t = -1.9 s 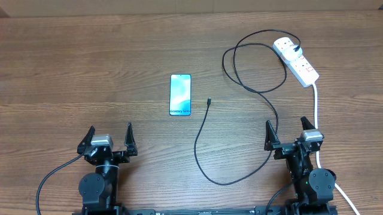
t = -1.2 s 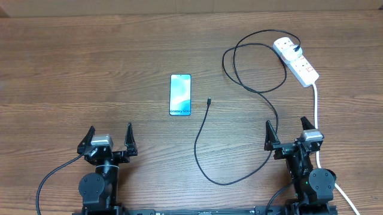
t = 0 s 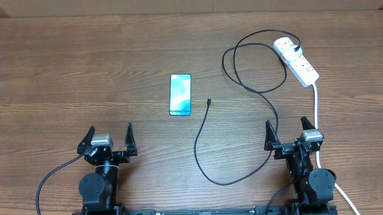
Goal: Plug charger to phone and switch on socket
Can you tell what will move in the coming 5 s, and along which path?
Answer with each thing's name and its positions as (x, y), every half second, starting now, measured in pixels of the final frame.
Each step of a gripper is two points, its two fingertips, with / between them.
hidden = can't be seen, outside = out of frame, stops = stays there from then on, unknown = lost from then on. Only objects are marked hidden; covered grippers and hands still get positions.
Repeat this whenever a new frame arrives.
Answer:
robot's left gripper: (96, 127)/(128, 125) (100, 123)/(132, 123) (101, 117)/(139, 131) (82, 107)/(125, 118) (109, 80)/(146, 104) (98, 91)/(132, 87) (128, 89)/(160, 86) (140, 96)/(174, 92) (152, 89)/(183, 85) (160, 87)/(189, 83) (163, 83)/(191, 80)

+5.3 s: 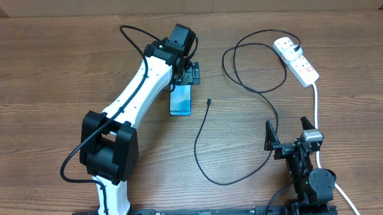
robot's left gripper: (164, 81)/(192, 78) (165, 83)/(193, 80) (166, 93)/(193, 93) (167, 94)/(193, 93) (167, 95)/(193, 94) (167, 96)/(193, 96) (167, 96)/(193, 96) (170, 97)/(190, 96) (171, 97)/(189, 96) (168, 101)/(187, 101) (178, 96)/(196, 91)

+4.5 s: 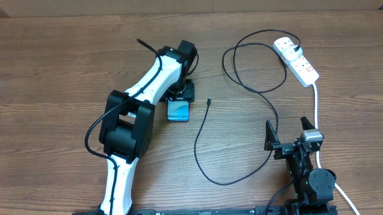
blue-screen Galaxy smartphone: (178, 100) (188, 92) (191, 82) (194, 73) (196, 68) stops
robot's left gripper: (169, 101)/(187, 101) (179, 96)/(197, 90) (191, 80)/(199, 64) (194, 75)/(199, 57) (194, 75)/(199, 56) (194, 75)/(199, 56) (195, 77)/(203, 60) (198, 79)/(206, 61) (200, 78)/(208, 59) stops
robot's right gripper: (269, 122)/(301, 117) (269, 122)/(301, 117) (269, 122)/(301, 117) (258, 136)/(286, 114) (259, 126)/(284, 107) (228, 99)/(236, 90) (209, 96)/(230, 99) (199, 77)/(223, 83) (195, 75)/(212, 80) (200, 71)/(209, 73) (201, 71)/(210, 73)

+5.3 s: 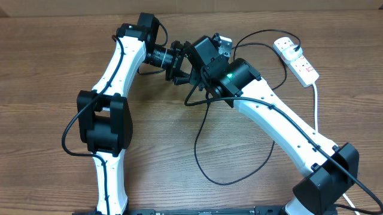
blue-screen Galaxy smartphone: (195, 69) (195, 69) (195, 69) (195, 69) (196, 69) (200, 66) (222, 61) (220, 61) (211, 63) (205, 63) (203, 63)
robot's left gripper: (201, 78)/(208, 58) (201, 78)/(208, 58) (201, 78)/(208, 58) (201, 78)/(208, 58) (201, 78)/(208, 58) (199, 77)/(209, 50) (190, 72)/(198, 47) (192, 70)/(197, 47) (194, 67)/(198, 47) (195, 65)/(198, 49) (195, 63)/(197, 51)
robot's right gripper: (201, 72)/(209, 74) (202, 72)/(208, 74) (203, 73)/(207, 74) (205, 73)/(207, 74) (206, 74)/(206, 74) (210, 71)/(210, 71) (226, 63)/(226, 63) (210, 65)/(210, 65) (205, 67)/(205, 67) (201, 65)/(201, 65) (198, 65)/(198, 65)

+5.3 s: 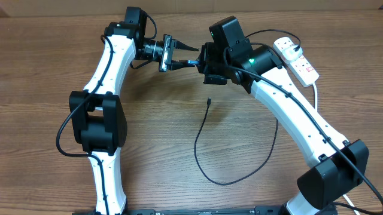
blue-screen Galaxy smartphone: (202, 62) (200, 62) (196, 61) (175, 60) (162, 58) (151, 57) (142, 57) (142, 57) (142, 58) (142, 58) (161, 57)
robot's left gripper: (195, 63)/(197, 51) (196, 60)/(196, 55) (195, 58)/(195, 58) (172, 58)/(172, 58) (174, 60)/(174, 60) (143, 57)/(143, 57) (141, 58)/(141, 58) (141, 58)/(142, 58) (141, 59)/(141, 59) (141, 59)/(141, 59) (158, 58)/(158, 58)
robot's right gripper: (198, 65)/(198, 65) (197, 63)/(197, 65) (192, 54)/(194, 78) (219, 50)/(235, 74) (208, 77)/(227, 87) (208, 101)/(218, 104) (204, 106)/(212, 108) (209, 108)/(215, 109) (208, 107)/(212, 108) (209, 107)/(209, 107) (207, 106)/(207, 106)

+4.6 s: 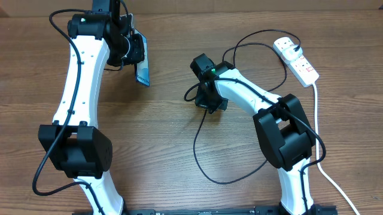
blue-screen Galaxy smartphone: (142, 58) (165, 57) (163, 44) (164, 38) (170, 41) (175, 44) (181, 47) (184, 48) stops
black charger cable plug: hidden hidden hidden (177, 98) (177, 95) (177, 91) (176, 89) (176, 88) (176, 87) stops
robot's left gripper: (141, 59)/(141, 59) (165, 56)/(165, 56) (157, 36)/(157, 36) (163, 34)/(163, 34) (177, 41)/(177, 41) (177, 42)/(177, 42) (180, 45)/(180, 45) (184, 47)/(184, 47) stops
robot's right gripper: (209, 107)/(209, 107) (205, 105)/(205, 105) (193, 109)/(193, 109) (176, 104)/(176, 104) (180, 100)/(180, 100) (179, 101)/(179, 101) (177, 100)/(177, 100) (176, 100)/(176, 100) (178, 99)/(178, 99) stops

